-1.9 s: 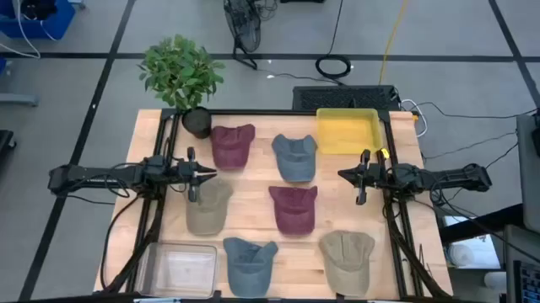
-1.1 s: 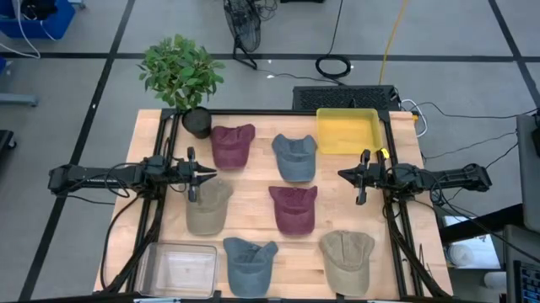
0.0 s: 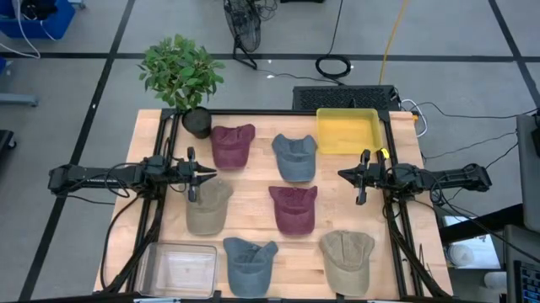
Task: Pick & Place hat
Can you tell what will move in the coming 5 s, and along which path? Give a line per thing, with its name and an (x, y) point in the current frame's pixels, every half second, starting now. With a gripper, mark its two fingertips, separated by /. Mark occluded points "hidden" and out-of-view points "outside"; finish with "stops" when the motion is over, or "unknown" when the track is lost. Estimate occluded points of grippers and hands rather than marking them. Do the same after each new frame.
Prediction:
robot's left gripper: (218, 172)/(218, 175) (218, 172)/(218, 175) (218, 172)/(218, 175) (218, 172)/(218, 175) (218, 172)/(218, 175) (218, 172)/(218, 175) (215, 166)/(216, 170) (207, 158)/(207, 162) (206, 152)/(206, 155) (230, 173)/(230, 176) (225, 189)/(225, 192)
robot's right gripper: (337, 175)/(337, 175) (337, 175)/(337, 175) (337, 175)/(337, 175) (337, 175)/(337, 175) (337, 175)/(337, 175) (337, 174)/(337, 174) (340, 170)/(340, 170) (345, 165)/(345, 165) (345, 158)/(345, 158) (331, 171)/(330, 167) (302, 195)/(302, 189)

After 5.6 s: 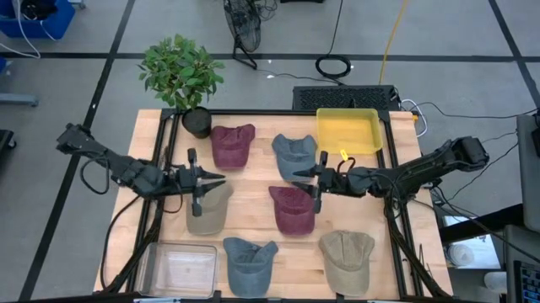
maroon cap: (294, 210) (294, 210) (294, 210) (294, 210) (294, 210) (294, 210) (294, 210) (294, 210) (292, 207) (294, 207) (302, 198)
robot's left gripper: (228, 177)/(228, 181) (241, 167)/(241, 170) (241, 160)/(241, 164) (240, 171)/(240, 174) stops
robot's right gripper: (292, 180)/(293, 173) (293, 182)/(294, 175) (296, 185)/(296, 178) (300, 198)/(300, 191) (295, 200)/(295, 189) (293, 211)/(292, 201) (293, 213)/(293, 204) (294, 212)/(293, 204) (296, 207)/(296, 202) (297, 207)/(297, 207) (304, 207)/(304, 207)

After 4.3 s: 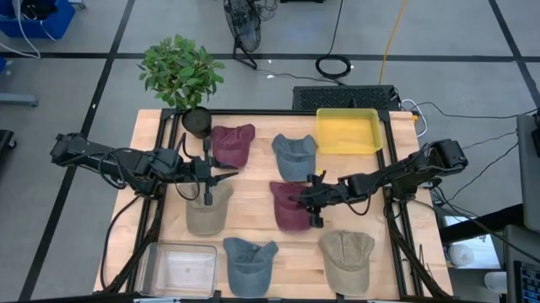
maroon cap: (292, 205) (296, 209) (310, 183) (324, 158) (334, 140) (340, 133) (343, 134) (346, 134) (348, 134) stops
robot's right gripper: (297, 205)/(297, 204) (301, 207)/(301, 207) (316, 186)/(316, 186) (331, 154)/(331, 154) (340, 135)/(340, 135) (344, 131)/(344, 131) (346, 126)/(346, 126) (347, 127)/(347, 127) (346, 128)/(346, 128) (347, 125)/(349, 122) (339, 135)/(342, 128)

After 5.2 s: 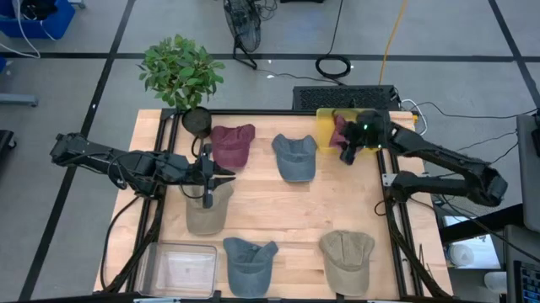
robot's right gripper: (335, 142)/(338, 135) (336, 150)/(341, 143) (341, 152)/(346, 146) (346, 152)/(352, 147) (351, 147)/(352, 146) (353, 145)/(353, 145) (346, 154)/(350, 148) (350, 148)/(355, 143) (352, 146)/(358, 141) (356, 142)/(361, 139) (356, 142)/(356, 141)

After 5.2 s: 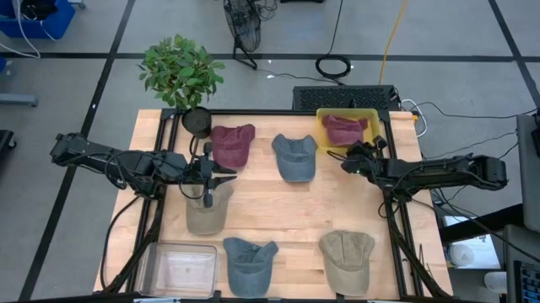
robot's right gripper: (354, 143)/(357, 141) (350, 144)/(355, 141) (348, 145)/(353, 142) (347, 141)/(351, 139) (344, 144)/(347, 142) (345, 145)/(348, 143) (334, 140)/(337, 138) (322, 149)/(323, 146) (314, 158)/(315, 154) (308, 164)/(310, 160) (305, 168)/(306, 164)

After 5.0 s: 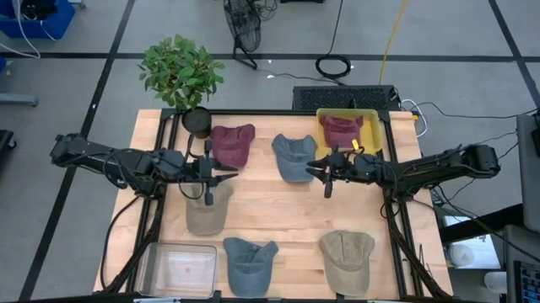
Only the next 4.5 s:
robot's left gripper: (240, 170)/(240, 174) (240, 169)/(240, 173) (238, 171)/(238, 174) (237, 168)/(238, 173) (234, 164)/(236, 175) (225, 164)/(227, 174) (226, 163)/(227, 172) (228, 158)/(230, 167) (228, 156)/(230, 162) (230, 158)/(231, 159)

